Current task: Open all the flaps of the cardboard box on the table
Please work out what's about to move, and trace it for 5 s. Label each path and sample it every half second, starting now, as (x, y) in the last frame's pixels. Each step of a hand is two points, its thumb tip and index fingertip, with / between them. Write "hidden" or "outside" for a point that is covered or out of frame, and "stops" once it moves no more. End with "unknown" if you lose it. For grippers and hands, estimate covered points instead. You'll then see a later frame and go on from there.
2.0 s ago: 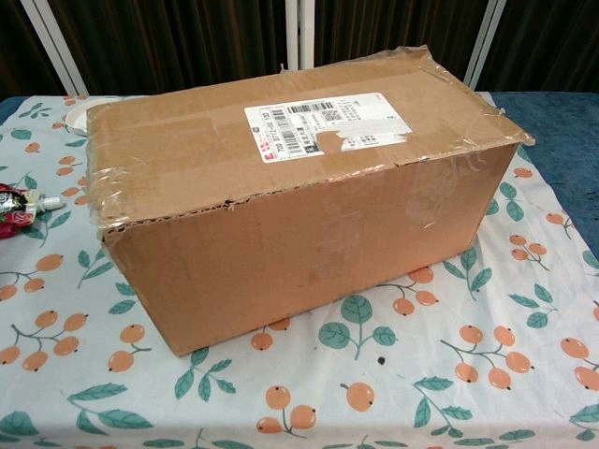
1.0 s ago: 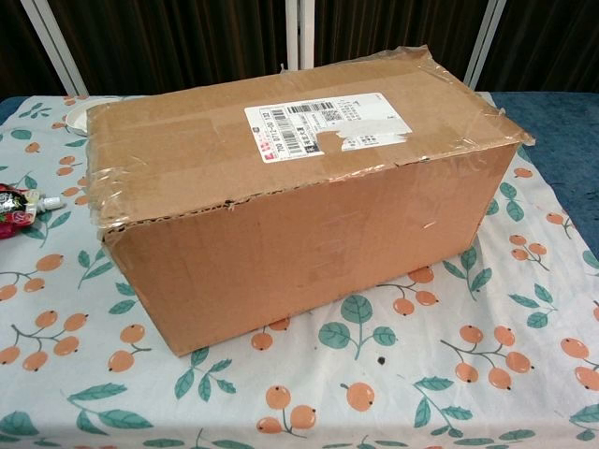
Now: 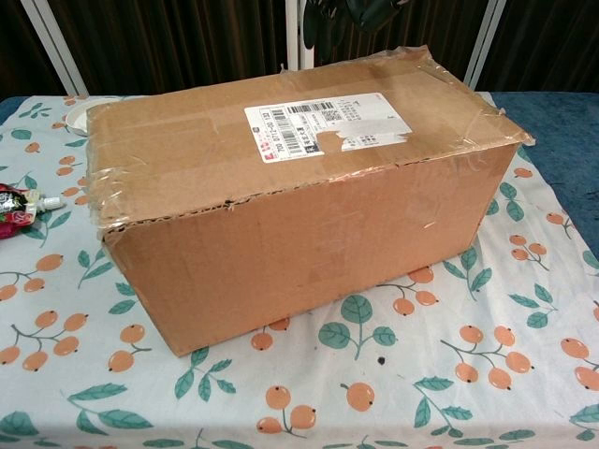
brown cardboard box: (296, 190) (294, 183) (291, 170) (295, 190) (300, 220) (298, 210) stops
left robot hand: outside outside outside outside outside outside (198, 21)/(229, 0) (327, 94)/(344, 0) (350, 129)/(361, 13) (351, 157)/(377, 34) (348, 171)/(379, 44)
right robot hand: (350, 2)/(325, 58) (372, 10)/(341, 52) (408, 2)/(379, 19) outside outside outside outside outside outside outside outside

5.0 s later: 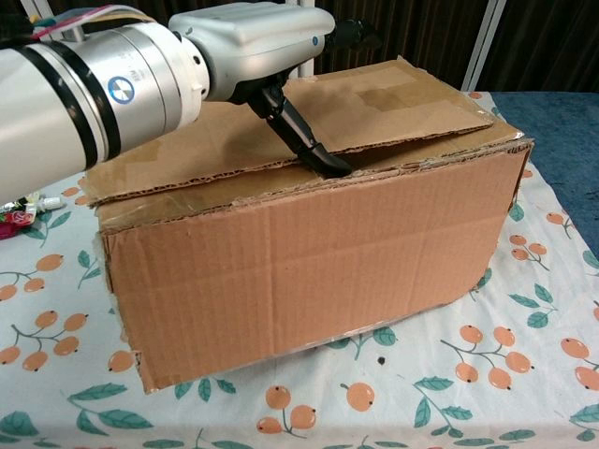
brown cardboard box: (298, 210) (288, 191) (258, 168) (255, 170) (256, 185) (256, 185) (256, 185) (256, 185) (256, 185) (257, 187) (269, 185)
left robot hand: (348, 171)/(379, 44) (324, 121)/(360, 0) (251, 45)/(285, 0) outside outside outside outside outside outside outside outside
right robot hand: outside outside outside outside outside outside outside (364, 23)/(339, 94) (321, 61)/(293, 134) (299, 91)/(275, 161) (306, 79)/(299, 144)

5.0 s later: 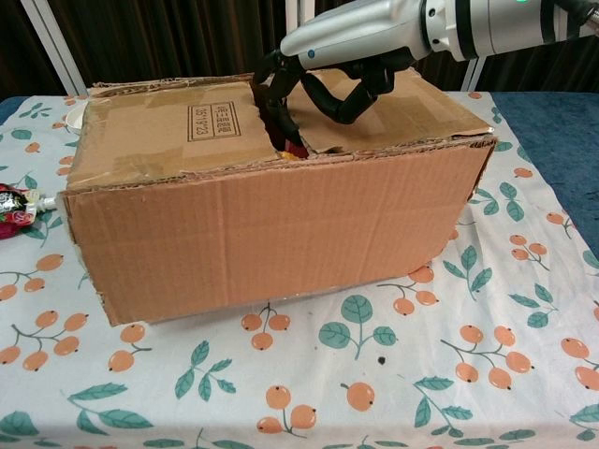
brown cardboard box: (269, 185) (299, 178) (308, 173) (314, 171) (314, 174) (309, 178) (309, 178) (309, 178) (308, 178) (287, 172) (283, 172)
right robot hand: (306, 79)/(299, 144) (351, 3)/(335, 75) (398, 0)/(376, 22) outside outside outside outside (305, 114)/(218, 5) (296, 127)/(197, 19) (241, 49)/(173, 0) outside

